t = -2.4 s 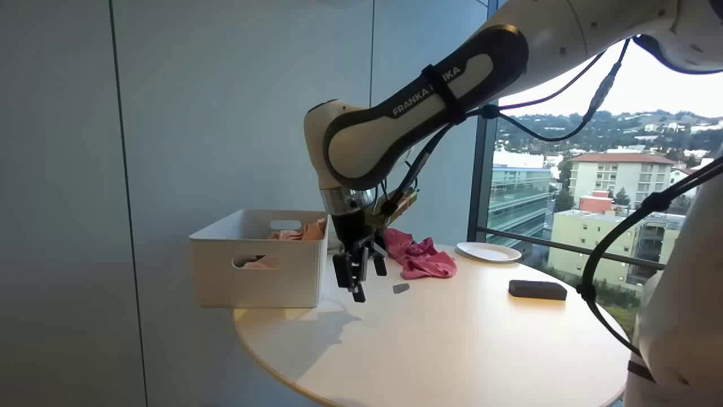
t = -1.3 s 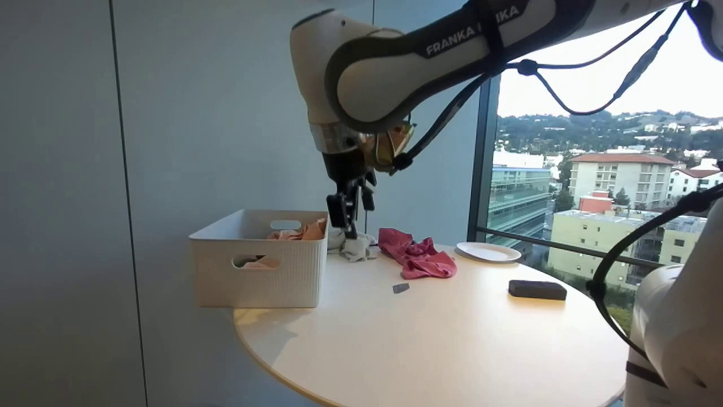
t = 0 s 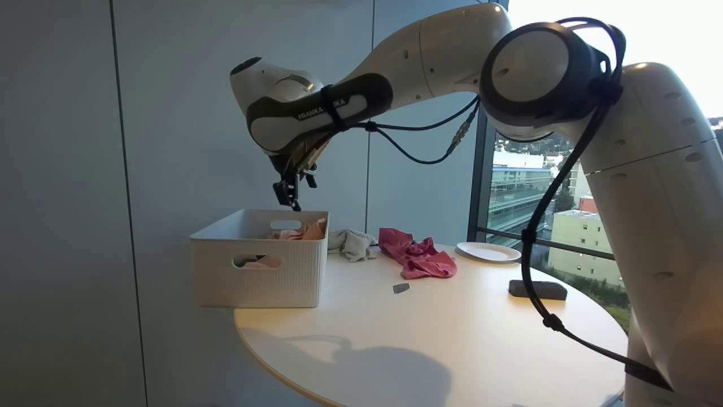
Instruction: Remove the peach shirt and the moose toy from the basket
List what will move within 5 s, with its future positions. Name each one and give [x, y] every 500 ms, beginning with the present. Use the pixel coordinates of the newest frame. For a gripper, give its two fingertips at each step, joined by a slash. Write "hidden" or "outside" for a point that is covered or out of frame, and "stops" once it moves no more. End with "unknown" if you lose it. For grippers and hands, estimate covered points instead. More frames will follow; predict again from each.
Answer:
peach shirt: [287, 249] [287, 249] [287, 249] [287, 249] [287, 250] [287, 251] [287, 249] [288, 234] [290, 216] [288, 237] [287, 246]
gripper: [312, 186]/[297, 208] [322, 201]/[308, 219] [321, 206]/[309, 223] [314, 219]/[304, 236] [323, 235]/[318, 249] [324, 248]/[323, 254] [320, 242]/[320, 243] [302, 191]/[302, 192] [303, 138]/[303, 140] [326, 87]/[325, 88] [319, 128]/[313, 134]

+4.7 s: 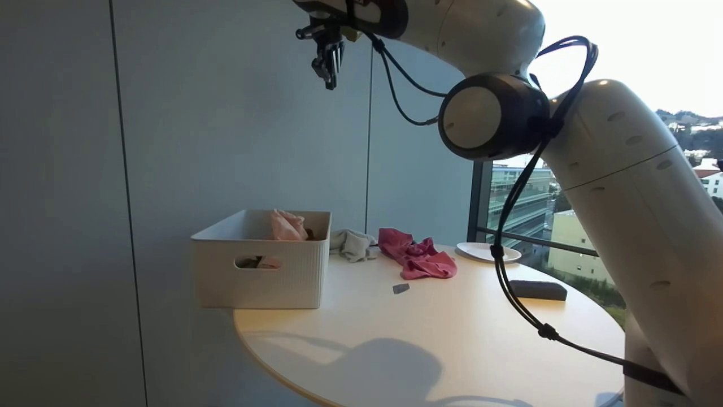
peach shirt: [287, 246] [287, 246] [285, 248] [284, 256] [284, 258] [283, 255] [282, 240] [293, 198] [321, 155] [361, 131] [391, 151]
gripper: [333, 87]/[331, 89] [311, 169]/[303, 177] [302, 234]/[297, 241] [293, 263]/[296, 267] [293, 268]/[296, 270] [294, 270]/[295, 270] [288, 234]/[289, 235] [293, 157]/[293, 158] [325, 96]/[324, 97] [374, 65]/[372, 66] [407, 84]/[404, 84]

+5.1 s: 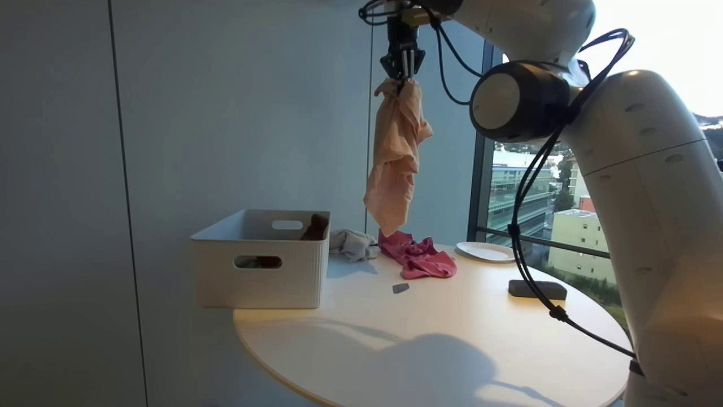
peach shirt: [395, 154] [386, 217] [385, 258] [383, 266] stops
brown moose toy: [311, 242] [311, 242] [311, 242] [311, 242] [311, 242] [311, 242] [311, 244] [329, 246] stops
white plastic basket: [263, 259] [263, 259] [263, 259] [263, 259] [263, 259] [263, 259] [264, 259] [295, 261] [304, 261] stops
gripper: [407, 93]/[404, 94] [392, 172]/[389, 173] [391, 250]/[387, 251] [384, 234]/[369, 245] [372, 167]/[353, 183] [321, 162]/[299, 176] [334, 214]/[318, 228] [355, 225]/[347, 237] [340, 194]/[336, 209] [333, 208]/[332, 218] [345, 230]/[351, 232]

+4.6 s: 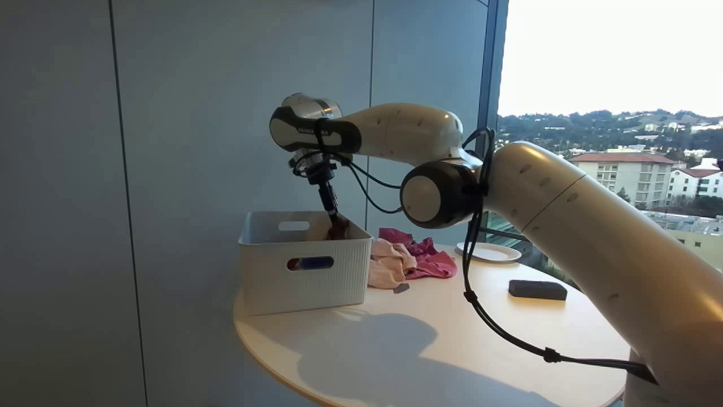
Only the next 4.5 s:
brown moose toy: [333, 244] [334, 246] [336, 247] [329, 229] [322, 204] [331, 168] [355, 159] [389, 175] [395, 225] [391, 230]
gripper: [335, 213]/[336, 221] [346, 234]/[353, 235] [351, 242]/[354, 242] [344, 232]/[345, 233] [335, 186]/[336, 187] [348, 146]/[347, 147] [373, 139]/[372, 140] [406, 158]/[404, 159] [411, 213]/[408, 215] [397, 216]/[382, 225]

